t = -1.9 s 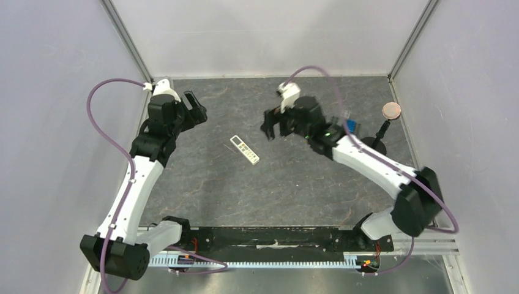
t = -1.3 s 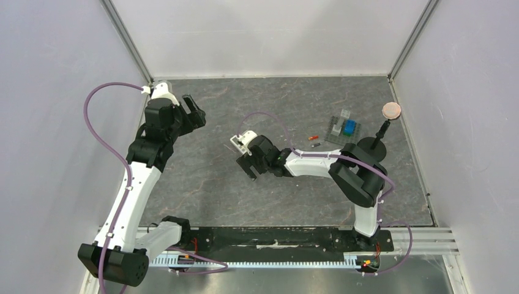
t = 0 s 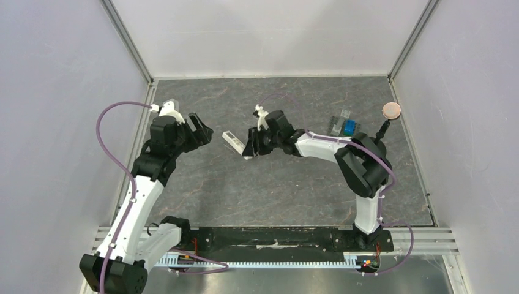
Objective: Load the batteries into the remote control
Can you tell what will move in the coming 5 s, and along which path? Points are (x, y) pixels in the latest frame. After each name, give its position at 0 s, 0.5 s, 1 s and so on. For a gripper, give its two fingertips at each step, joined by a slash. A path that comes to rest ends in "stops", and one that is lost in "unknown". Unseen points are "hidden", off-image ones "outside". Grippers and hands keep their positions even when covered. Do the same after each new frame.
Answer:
white remote control: (237, 145) (225, 119) (224, 113) (223, 117) (220, 123) (216, 128) (216, 126) (212, 116) (208, 112) (202, 112) (198, 111)
white battery cover: hidden (231, 128) (232, 126) (232, 130) (228, 135) (223, 140) (225, 138) (225, 130) (222, 126) (217, 124) (213, 122)
robot's left gripper: (193, 137)/(211, 130) (210, 127)/(222, 120) (220, 111)/(224, 105) (223, 108)/(224, 105) (217, 115)/(220, 109) (214, 125)/(219, 118) (213, 124)/(220, 114) (216, 99)/(219, 97) (220, 97)/(220, 97) (208, 95)/(208, 94) (204, 94)/(203, 93)
robot's right gripper: (244, 154)/(250, 152) (233, 131)/(234, 135) (234, 125)/(233, 129) (233, 130)/(234, 133) (226, 123)/(238, 118) (218, 137)/(231, 128) (220, 135)/(223, 134) (217, 119)/(218, 119) (219, 124)/(219, 125) (218, 123)/(221, 123) (209, 119)/(213, 118)

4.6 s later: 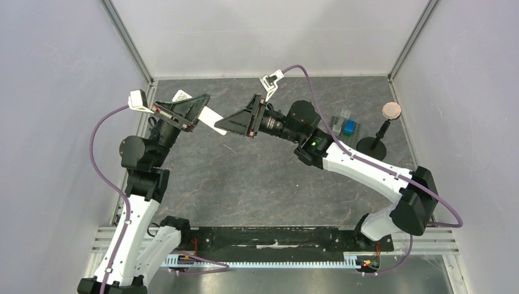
white remote control: (200, 112) (197, 111) (200, 115) (208, 120) (214, 123) (214, 120) (207, 108) (205, 108) (206, 111) (213, 116) (216, 117)
white battery cover: (216, 123) (213, 122) (215, 127) (222, 132) (227, 134) (228, 131) (224, 117) (222, 117) (222, 121) (228, 128) (231, 130)
robot's left gripper: (207, 95)/(207, 93) (203, 95)/(202, 93) (204, 99)/(203, 97) (214, 103)/(214, 101) (218, 106)/(218, 105) (220, 107)/(220, 105) (209, 92)/(209, 91) (209, 94)/(209, 93) (209, 95)/(209, 93) (220, 103)/(220, 101) (218, 101)/(219, 100)
robot's right gripper: (216, 123)/(220, 123) (208, 118)/(211, 118) (211, 123)/(212, 123) (220, 128)/(221, 128) (224, 131)/(225, 131) (227, 131)/(228, 130) (230, 137)/(233, 136) (220, 116)/(223, 113) (214, 112)/(214, 111) (224, 122)/(224, 122) (226, 125)/(227, 124)

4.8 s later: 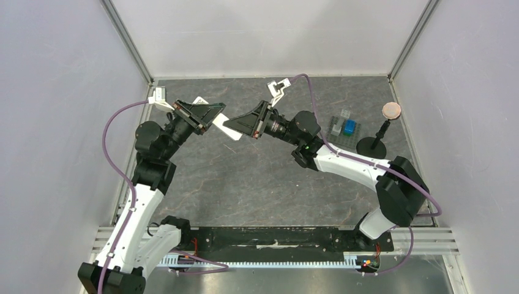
white remote control: (217, 119) (214, 113) (216, 114) (216, 110) (216, 115) (224, 120) (229, 122) (230, 121) (223, 122) (215, 126) (211, 130)
white battery cover: (231, 131) (232, 128) (236, 132) (245, 172) (252, 180) stops
robot's left gripper: (221, 104)/(221, 102) (213, 95)/(214, 94) (215, 98)/(217, 97) (217, 99)/(220, 98) (216, 105)/(219, 104) (232, 111)/(234, 110) (241, 110)/(241, 110) (240, 112)/(240, 110) (235, 113)/(236, 112) (211, 121)/(214, 119) (213, 122)/(216, 120)
robot's right gripper: (225, 124)/(225, 123) (224, 121)/(225, 120) (224, 125)/(225, 126) (224, 135)/(228, 139) (237, 140)/(245, 141) (241, 135)/(249, 128) (234, 144)/(234, 140) (234, 141)/(233, 141) (234, 138)/(236, 138) (282, 127)/(296, 125) (304, 124)/(317, 122)

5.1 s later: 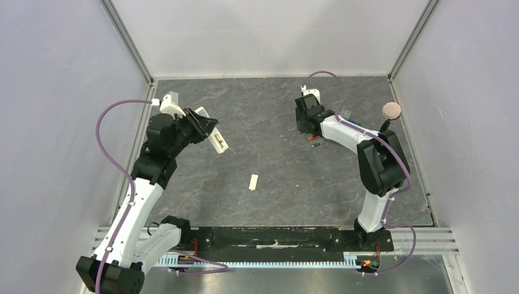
white remote control: (212, 130) (213, 129) (214, 129) (220, 125) (230, 117) stops
red battery: (313, 138) (313, 138) hidden hidden (267, 110) (239, 128) stops
robot's left gripper: (213, 122)/(216, 120) (214, 121)/(217, 120) (214, 121)/(217, 120) (223, 116)/(226, 115) (237, 106)/(237, 106) (239, 104)/(240, 104) (240, 105)/(240, 105) (240, 106)/(240, 105) (239, 106)/(240, 105) stops
robot's right gripper: (305, 128)/(319, 127) (310, 133)/(317, 137) (314, 134)/(316, 135) (293, 123)/(294, 124) (266, 106)/(267, 106) (239, 123)/(240, 121) (235, 123)/(236, 122) (235, 123)/(236, 122) (235, 126)/(237, 124) (234, 125)/(237, 122) (230, 128)/(245, 115)

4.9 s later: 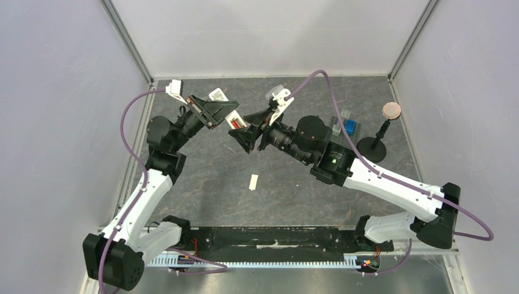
white remote control: (230, 113) (226, 114) (225, 115) (225, 116) (225, 117) (223, 116) (225, 115) (222, 119) (214, 128) stops
red battery: (237, 124) (234, 127) (234, 128) (234, 131) (234, 132) (234, 131) (234, 130) (231, 131) (224, 139) (220, 143) (223, 143)
robot's left gripper: (237, 103)/(237, 102) (234, 102)/(234, 102) (233, 103)/(233, 102) (233, 104)/(233, 104) (232, 104)/(233, 104) (231, 104)/(231, 104) (233, 103)/(232, 102) (231, 105)/(231, 104) (215, 119)/(217, 117) (211, 123)/(214, 121) (216, 122)/(219, 121)
robot's right gripper: (230, 129)/(243, 116) (235, 122)/(255, 117) (223, 123)/(236, 129) (226, 121)/(233, 130) (225, 124)/(230, 130) (226, 124)/(230, 129) (228, 123)/(231, 128) (241, 111)/(244, 120) (256, 141)/(269, 142) (305, 139)/(318, 143) (302, 137)/(319, 136)

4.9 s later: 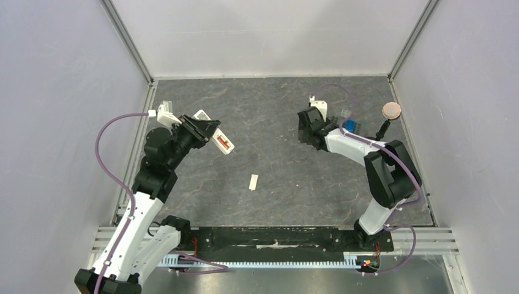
white remote control: (214, 132) (217, 130) (218, 127) (219, 124) (219, 122) (220, 120) (222, 118) (227, 119) (227, 121) (224, 124) (222, 128)
red battery: (223, 143) (226, 142) (227, 138) (228, 136) (228, 134) (229, 131) (231, 130) (235, 133) (234, 135) (232, 136) (230, 141)
dark battery: hidden hidden hidden hidden hidden hidden (275, 113) (250, 125) (248, 124) (275, 141) hidden
robot's left gripper: (216, 122)/(218, 121) (220, 121)/(222, 120) (221, 118)/(223, 117) (221, 116)/(224, 115) (221, 114)/(223, 112) (221, 111)/(223, 109) (226, 108)/(228, 107) (234, 109)/(235, 108) (234, 110)/(236, 110) (228, 113)/(230, 112) (226, 118)/(228, 117)
robot's right gripper: (305, 137)/(321, 138) (300, 146)/(311, 132) (310, 146)/(313, 130) (314, 148)/(315, 136) (315, 147)/(315, 142) (308, 141)/(308, 141) (281, 113)/(281, 113) (250, 123)/(250, 123) (246, 125)/(247, 124) (281, 130)/(281, 131) (302, 170)/(302, 170)

